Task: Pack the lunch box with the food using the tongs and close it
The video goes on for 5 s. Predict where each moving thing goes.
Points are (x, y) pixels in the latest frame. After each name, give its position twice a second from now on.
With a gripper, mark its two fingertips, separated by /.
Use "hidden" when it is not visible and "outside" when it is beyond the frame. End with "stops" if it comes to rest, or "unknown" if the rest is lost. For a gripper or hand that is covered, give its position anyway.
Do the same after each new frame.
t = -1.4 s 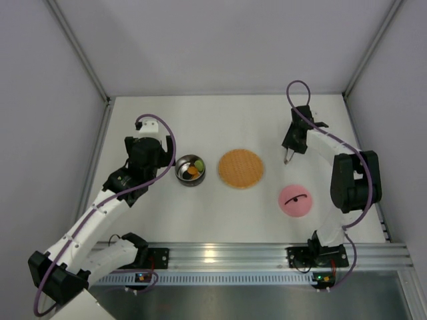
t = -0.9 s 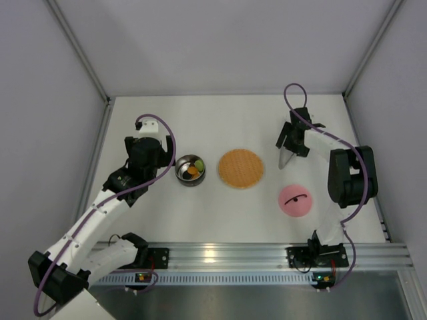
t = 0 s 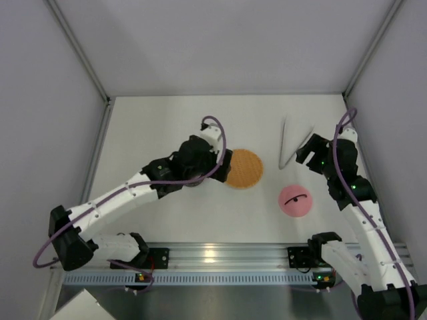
pink round lid: (295, 201) (295, 201) (295, 201) (295, 201) (295, 201) (292, 199) (264, 180) (208, 164) (189, 166) stops
left gripper: (193, 137)/(230, 151) (264, 162)/(293, 187) (287, 164)/(313, 189) (291, 172)/(310, 188) (293, 182)/(305, 192) (289, 193)/(294, 197) (260, 176)/(265, 179) (205, 161)/(210, 163) (186, 163)/(192, 164) stops
right gripper: (298, 161)/(312, 169) (304, 167)/(319, 176) (308, 166)/(324, 175) (309, 168)/(323, 177) (310, 169)/(322, 177) (311, 169)/(323, 177) (309, 167)/(322, 175) (304, 167)/(317, 174) (302, 168)/(315, 175) (301, 170)/(314, 176) (300, 171)/(312, 177)

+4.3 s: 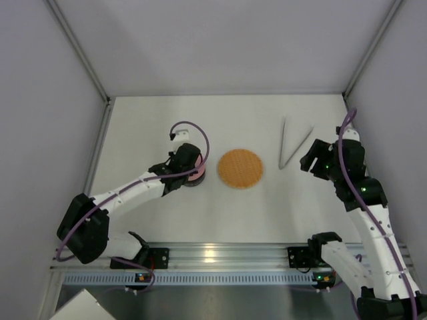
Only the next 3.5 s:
pink round lid: (189, 167) (191, 166) (193, 163) (197, 161) (197, 161) (194, 163) stops
left gripper: (187, 163)/(192, 165) (188, 162)/(194, 164) (190, 160)/(195, 161) (194, 159)/(199, 160) (192, 157)/(202, 160) (179, 149)/(200, 153) (165, 136)/(197, 138) (151, 121)/(192, 120)

